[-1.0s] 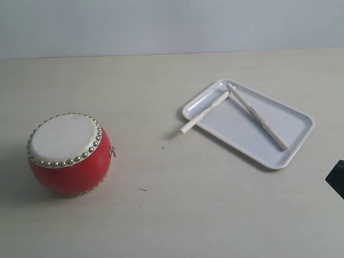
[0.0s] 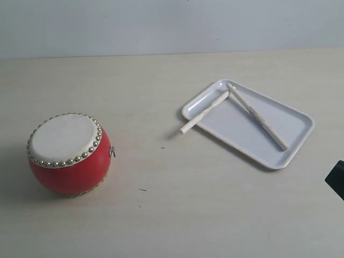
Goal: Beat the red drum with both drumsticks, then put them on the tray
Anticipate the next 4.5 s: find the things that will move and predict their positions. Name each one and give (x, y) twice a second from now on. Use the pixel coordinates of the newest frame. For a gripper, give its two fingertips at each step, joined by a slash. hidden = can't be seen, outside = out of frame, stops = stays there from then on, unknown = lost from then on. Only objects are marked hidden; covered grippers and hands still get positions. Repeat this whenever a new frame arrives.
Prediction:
robot's right gripper: (328, 168)/(328, 168) (328, 168)/(328, 168) (343, 152)/(343, 152) outside outside outside outside stops

